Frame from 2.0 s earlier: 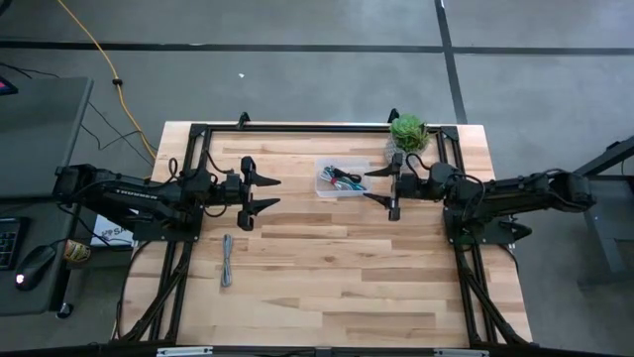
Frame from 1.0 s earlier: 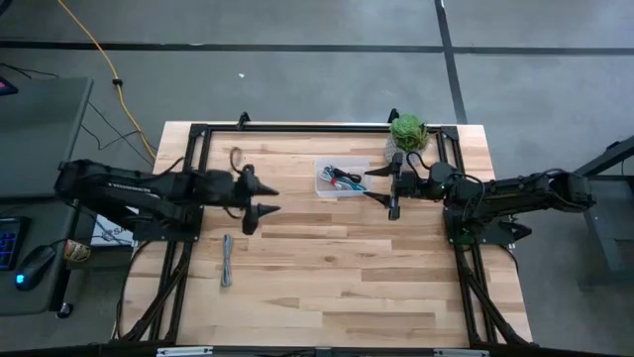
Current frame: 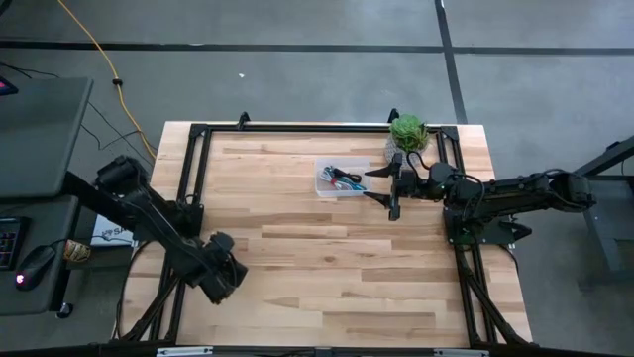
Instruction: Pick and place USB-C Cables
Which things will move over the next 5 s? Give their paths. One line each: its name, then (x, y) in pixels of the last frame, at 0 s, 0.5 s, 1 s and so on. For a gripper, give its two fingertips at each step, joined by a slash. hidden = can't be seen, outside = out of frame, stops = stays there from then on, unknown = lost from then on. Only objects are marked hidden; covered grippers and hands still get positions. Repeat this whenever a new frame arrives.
bundled gray USB-C cable: hidden hidden (241, 257) (285, 210) (302, 188) (302, 183) (301, 178) (338, 167) (345, 170) (344, 182) (345, 185)
robot's left gripper: (221, 257)/(232, 264) (225, 262)/(234, 268) (241, 255)/(241, 255) (284, 210)/(284, 210) (298, 179)/(298, 179) (301, 185)/(301, 185) (303, 180)/(303, 180) (342, 167)/(342, 167) (344, 169)/(344, 169) (342, 174)/(343, 180) (333, 171)/(335, 182)

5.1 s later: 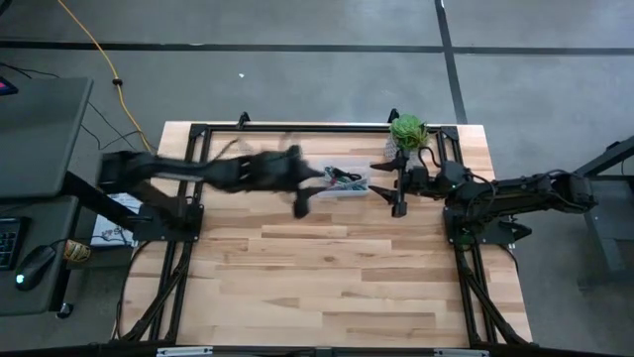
robot's left gripper: (327, 174)/(329, 185) (278, 193)/(277, 205) (262, 193)/(260, 206) (261, 191)/(260, 204) (261, 191)/(260, 204) (261, 192)/(259, 204) (254, 192)/(252, 204) (255, 193)/(253, 206) (255, 193)/(253, 206) (256, 192)/(253, 204) (259, 185)/(259, 186)
robot's right gripper: (368, 185)/(370, 167) (370, 184)/(370, 166) (370, 183)/(370, 166) (370, 183)/(370, 167) (366, 190)/(365, 175) (366, 196)/(365, 180) (383, 199)/(382, 183) (397, 198)/(395, 189) (400, 202)/(400, 201) stops

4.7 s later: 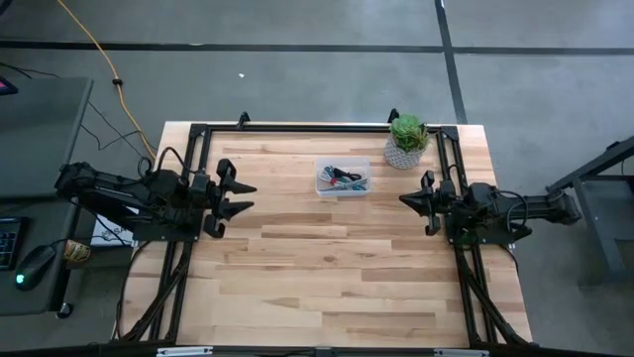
robot's left gripper: (256, 190)/(254, 202) (256, 177)/(256, 177) (251, 197)/(251, 197) (251, 212)/(251, 212) stops

